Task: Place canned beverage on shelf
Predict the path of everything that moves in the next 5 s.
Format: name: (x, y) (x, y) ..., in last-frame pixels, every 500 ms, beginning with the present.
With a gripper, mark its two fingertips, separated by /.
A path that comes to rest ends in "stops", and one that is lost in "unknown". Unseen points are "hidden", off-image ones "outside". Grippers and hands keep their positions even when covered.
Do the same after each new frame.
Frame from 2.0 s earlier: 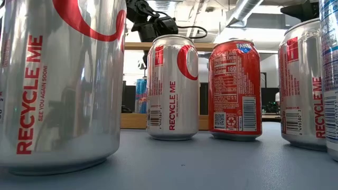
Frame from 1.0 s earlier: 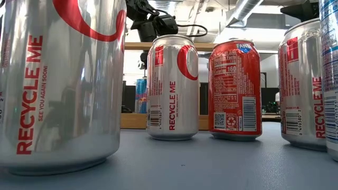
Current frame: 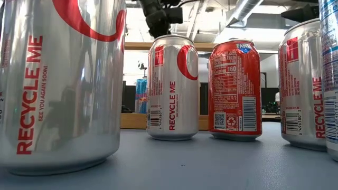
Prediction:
robot's left gripper: (172, 56)/(171, 52) (163, 82)/(162, 82) (159, 92)/(159, 92) (161, 94)/(161, 94) (157, 95)/(157, 95) (162, 94)/(162, 94) (171, 82)/(171, 82) outside outside outside outside
robot's right gripper: (290, 1)/(282, 15) (290, 5)/(282, 19) (290, 5)/(282, 19) (290, 5)/(282, 20) (290, 4)/(283, 20) (290, 6)/(283, 21) (290, 6)/(283, 21) outside/(282, 16) outside/(282, 9) outside/(280, 17) outside

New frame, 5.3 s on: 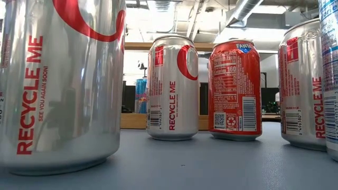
blue and silver Red Bull can: (337, 66) (337, 66) (337, 66) (337, 66) (337, 66) (337, 66) (337, 66) (337, 67) (290, 64) (242, 60) (247, 58)
silver Diet Coke can: (309, 84) (309, 84) (309, 84) (309, 84) (309, 84) (309, 84) (309, 84) (310, 84) (313, 84) (316, 83) (317, 83)
robot's right gripper: outside outside outside outside outside outside outside/(308, 17) outside/(316, 49) outside/(307, 43) (248, 31)/(253, 53) (248, 41)/(256, 56)

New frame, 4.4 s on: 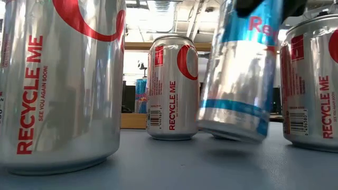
blue and silver Red Bull can: (241, 61) (246, 59) (242, 65) (236, 74) (239, 65) (219, 58) (223, 68) (215, 74) (219, 73) stops
robot's right gripper: (253, 28)/(257, 50) (255, 47)/(262, 62) (236, 47)/(247, 57) (231, 70)/(241, 77) (243, 42)/(239, 58) (201, 15)/(206, 44) (224, 41)/(222, 56) (223, 24)/(221, 51) outside outside outside

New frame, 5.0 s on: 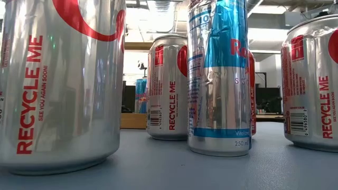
blue and silver Red Bull can: (219, 73) (219, 73) (219, 73) (220, 72) (238, 10) hidden hidden hidden hidden hidden hidden
robot's left gripper: outside outside (237, 20)/(262, 6) (229, 39)/(248, 24) outside outside outside outside stops

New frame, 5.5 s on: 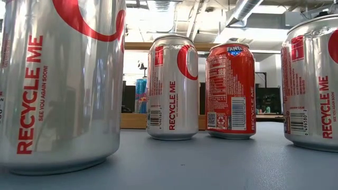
robot's right gripper: outside outside outside outside outside outside/(123, 6) stops

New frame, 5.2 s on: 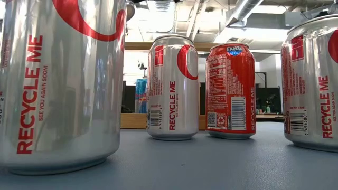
blue and silver Red Bull can: (121, 2) (121, 1) (121, 0) (119, 0) (120, 0) (130, 1) (139, 2) (152, 7) (167, 20) hidden hidden
robot's left gripper: outside outside outside outside outside outside outside outside (168, 32)/(172, 26) (176, 62)/(180, 60) (179, 70)/(183, 69)
robot's right gripper: outside/(119, 4) outside/(118, 2) outside outside outside outside outside outside outside outside outside

